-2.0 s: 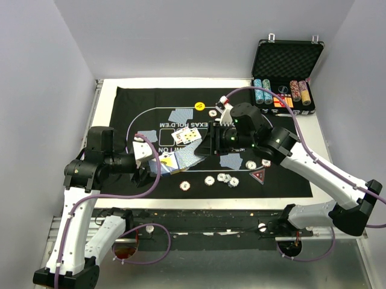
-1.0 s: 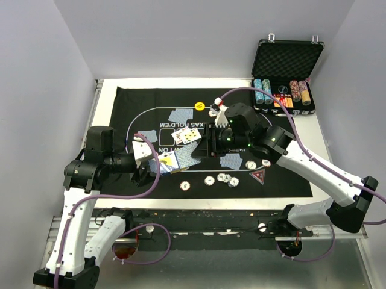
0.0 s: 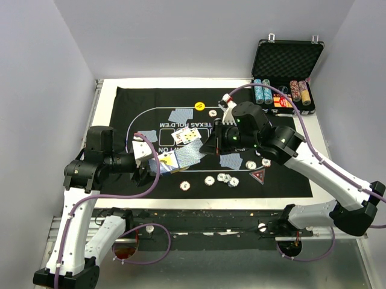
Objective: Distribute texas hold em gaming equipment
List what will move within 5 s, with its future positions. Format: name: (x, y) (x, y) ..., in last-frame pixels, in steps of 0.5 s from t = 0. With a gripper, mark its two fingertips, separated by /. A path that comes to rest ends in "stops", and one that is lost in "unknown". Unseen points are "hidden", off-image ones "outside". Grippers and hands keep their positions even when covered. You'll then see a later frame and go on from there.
blue-backed playing card: (189, 152) (199, 137) (208, 122) hidden hidden hidden hidden hidden hidden (204, 137) hidden
right gripper: (199, 150)/(201, 152) (206, 136)/(208, 138) (213, 121)/(214, 124) (203, 122)/(205, 125) (191, 126)/(194, 128) (186, 137)/(189, 139) (184, 143)/(188, 144) (184, 144)/(192, 144) (185, 145)/(195, 145) (189, 145)/(196, 148) (186, 154)/(192, 157)

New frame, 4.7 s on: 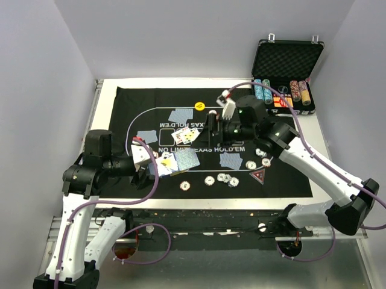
blue-backed playing card: (186, 159) (186, 158) (187, 156) (189, 155) (190, 154) (193, 148) (197, 139) (201, 132) (209, 134) (217, 135) (220, 139)
right gripper: (190, 145)/(196, 149) (183, 160)/(189, 163) (184, 161)/(189, 164) (190, 156)/(194, 158) (196, 150)/(199, 153) (202, 142)/(203, 145) (207, 133)/(208, 135) (211, 128)/(213, 130) (218, 130)/(220, 131) (226, 131)/(227, 133) (229, 137)/(231, 138)

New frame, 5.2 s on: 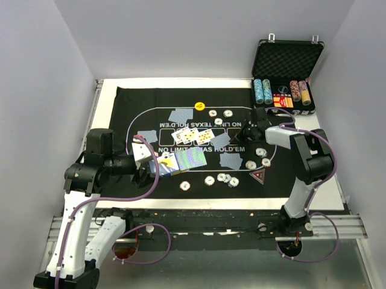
blue-backed playing card: (192, 157) (193, 157) (193, 157) (194, 156) (194, 154) (195, 151) (198, 149) (198, 148) (198, 148) (198, 149) (209, 160)
blue-backed playing card: hidden hidden hidden hidden hidden (197, 152) (200, 151) (199, 150) (199, 151) (200, 151) (220, 163)
blue-backed playing card: hidden hidden hidden hidden hidden (197, 152) (200, 151) (199, 150) (199, 151) (200, 151) (224, 162)
right gripper: (230, 140)/(232, 141) (230, 137)/(233, 140) (220, 117)/(225, 123) (198, 140)/(203, 145) (192, 154)/(197, 159) (198, 152)/(201, 156) (202, 148)/(205, 152) (206, 146)/(208, 149) (206, 146)/(208, 148) (207, 146)/(209, 149) (206, 148)/(210, 153)

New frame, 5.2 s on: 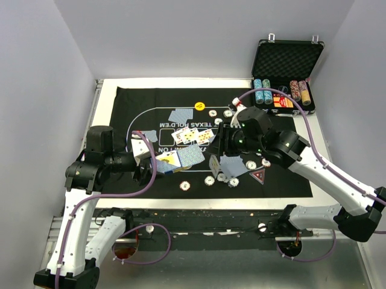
blue-backed playing card: (214, 166) (204, 176) stops
blue-backed playing card: (229, 169) (222, 165) stops
blue-backed playing card: (236, 167) (236, 157) stops
right gripper: (205, 149)/(210, 155) (208, 148)/(214, 154) (214, 147)/(222, 151) (201, 145)/(208, 149) (191, 153)/(197, 158) (195, 155)/(199, 159) (200, 151)/(203, 155) (201, 152)/(203, 156) (191, 156)/(195, 165) (186, 156)/(192, 169) (192, 155)/(198, 162)

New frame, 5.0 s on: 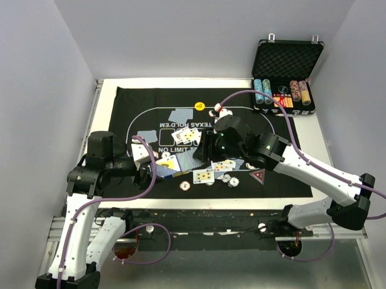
blue-backed playing card: (191, 160) (193, 158) (199, 152) (202, 149) (194, 158) (193, 157) stops
right gripper: (192, 155)/(198, 162) (200, 157)/(201, 160) (206, 150)/(207, 152) (210, 144)/(212, 147) (204, 157)/(206, 160) (202, 156)/(203, 158) (199, 158)/(200, 160) (199, 152)/(200, 155) (199, 150)/(201, 153) (200, 152)/(202, 155) (200, 154)/(202, 157)

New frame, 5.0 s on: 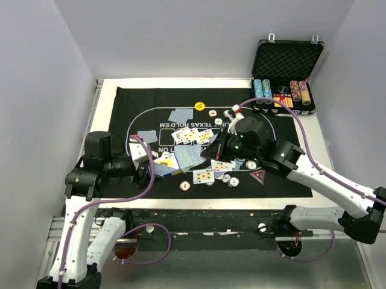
blue and yellow card box: (165, 166) (165, 165) (165, 165) (166, 164) (165, 162) (165, 162) (165, 161) (164, 162) (161, 171) (155, 172) (152, 177)
blue-backed playing card: (191, 156) (191, 156) (191, 155) (189, 153) (189, 151) (188, 150) (186, 148) (187, 144) (217, 122) (231, 126) (233, 133)
left gripper: (165, 162)/(166, 175) (165, 162)/(166, 175) (165, 161)/(166, 175) (164, 160)/(166, 174) (163, 158)/(166, 173) (163, 158)/(166, 173) (163, 157)/(166, 173) (161, 157)/(165, 174) (159, 166)/(162, 182) (154, 168)/(156, 181) (151, 172)/(153, 185)
right gripper: (200, 154)/(202, 157) (197, 153)/(200, 157) (193, 151)/(198, 157) (187, 157)/(191, 161) (185, 158)/(188, 161) (185, 157)/(188, 160) (188, 149)/(190, 151) (194, 139)/(196, 142) (224, 118)/(225, 120) (237, 121)/(238, 123) (241, 126)/(242, 128)

